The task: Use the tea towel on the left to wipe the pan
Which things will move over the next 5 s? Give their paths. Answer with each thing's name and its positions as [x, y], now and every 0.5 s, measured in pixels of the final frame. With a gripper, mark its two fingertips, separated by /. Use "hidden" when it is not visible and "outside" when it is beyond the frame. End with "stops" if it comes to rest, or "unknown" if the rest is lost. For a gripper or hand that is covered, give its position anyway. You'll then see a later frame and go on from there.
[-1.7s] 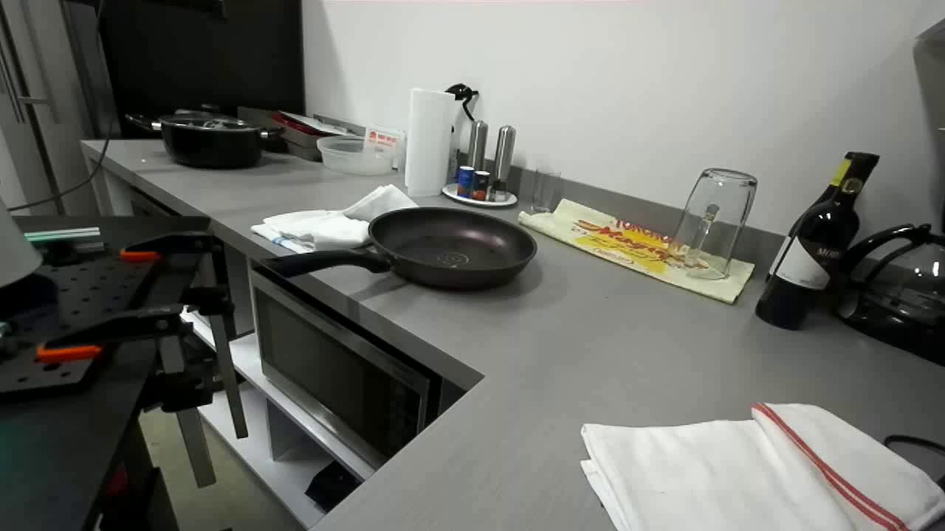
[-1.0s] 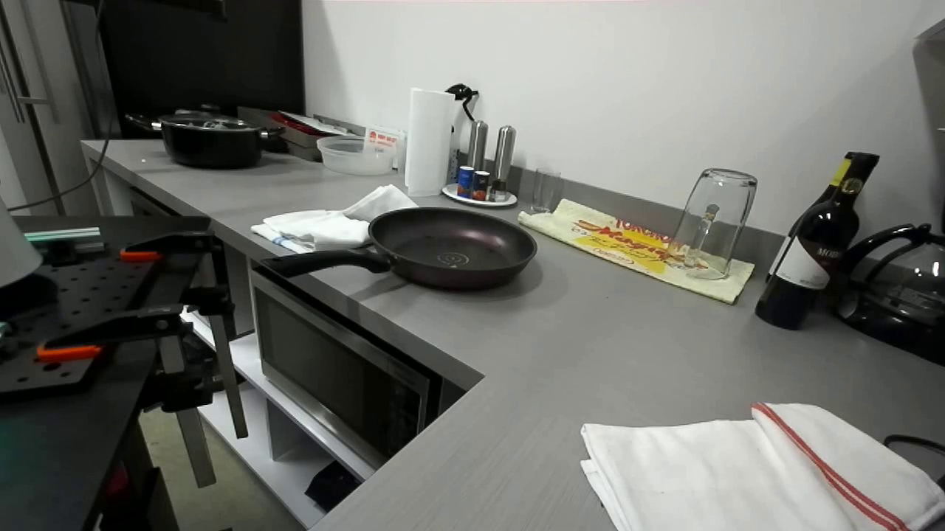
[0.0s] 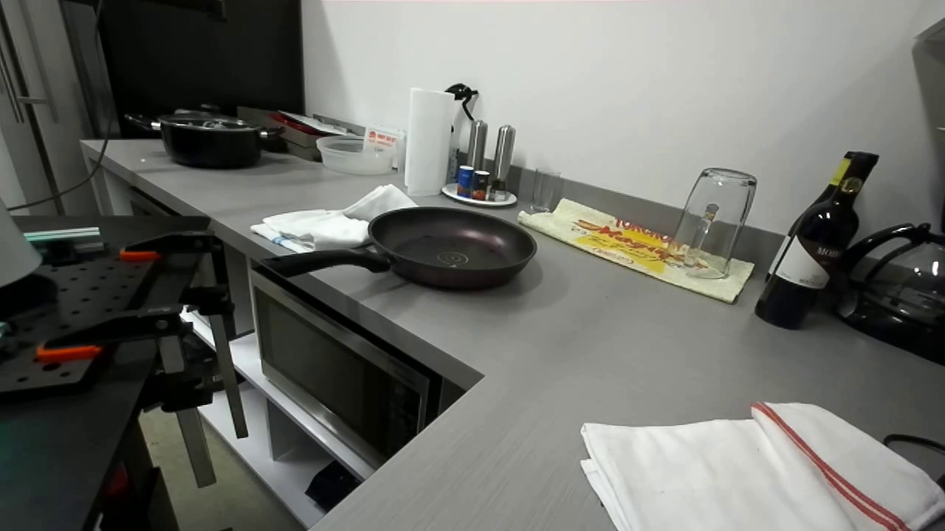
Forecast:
gripper: outside [364, 86]/[352, 81] [372, 139]/[365, 131] [373, 148]/[369, 138] [379, 174]/[380, 162] [375, 189]/[382, 176] [370, 198]/[377, 185] [380, 210]/[387, 193] [375, 223]/[379, 209] [373, 221]/[374, 217] [374, 204]/[374, 201]

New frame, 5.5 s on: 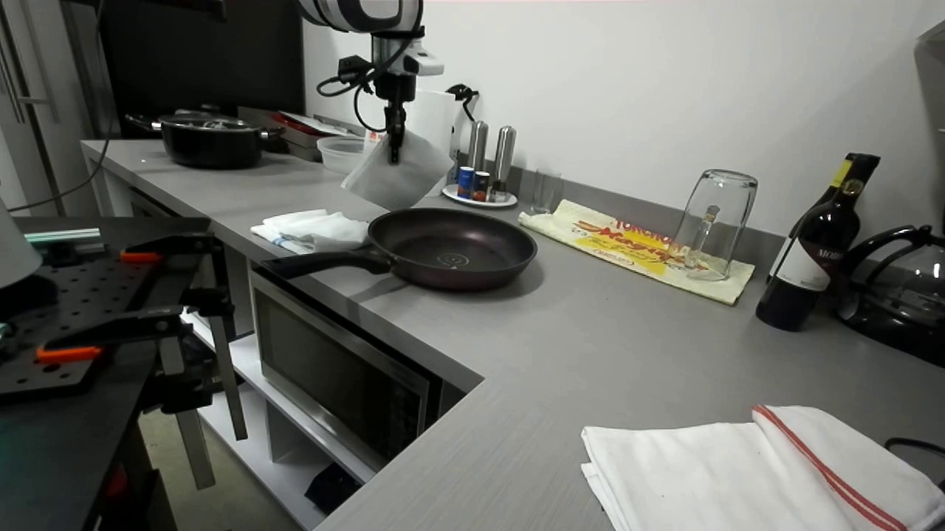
white paper-like towel: [397, 170] [446, 181] [490, 194] [496, 219] [512, 240] [522, 247] [516, 250] [505, 252] [481, 249] [450, 243] [426, 239]
gripper: [395, 164]/[394, 162] [459, 166]/[457, 166] [486, 180]/[483, 180] [486, 208]/[483, 207] [505, 251]/[502, 250] [515, 260]/[512, 259] [510, 269]/[507, 268] [500, 278]/[498, 278] [481, 268]/[479, 267] [437, 252]/[436, 251] [411, 249]/[411, 247]

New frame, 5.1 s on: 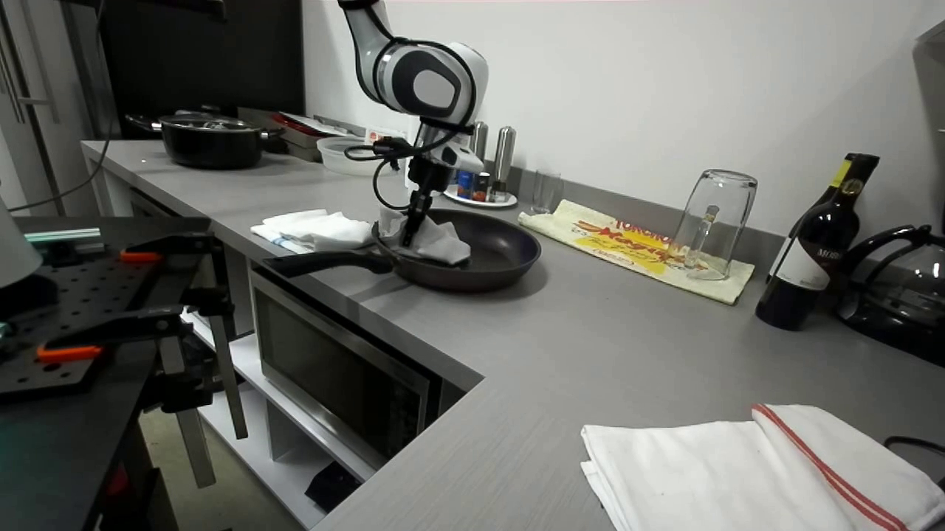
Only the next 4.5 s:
white paper-like towel: [422, 239] [422, 224] [422, 209] [415, 195] [378, 184] [341, 172] [331, 181] [327, 195] [325, 204] [325, 204]
gripper: [407, 248]/[407, 246] [390, 245]/[391, 244] [399, 239]/[400, 237] [407, 180]/[408, 178] [363, 151]/[363, 149] [337, 156]/[336, 155] [347, 167]/[345, 161] [360, 176]/[357, 163] [360, 172]/[354, 162] [277, 118]/[266, 110]

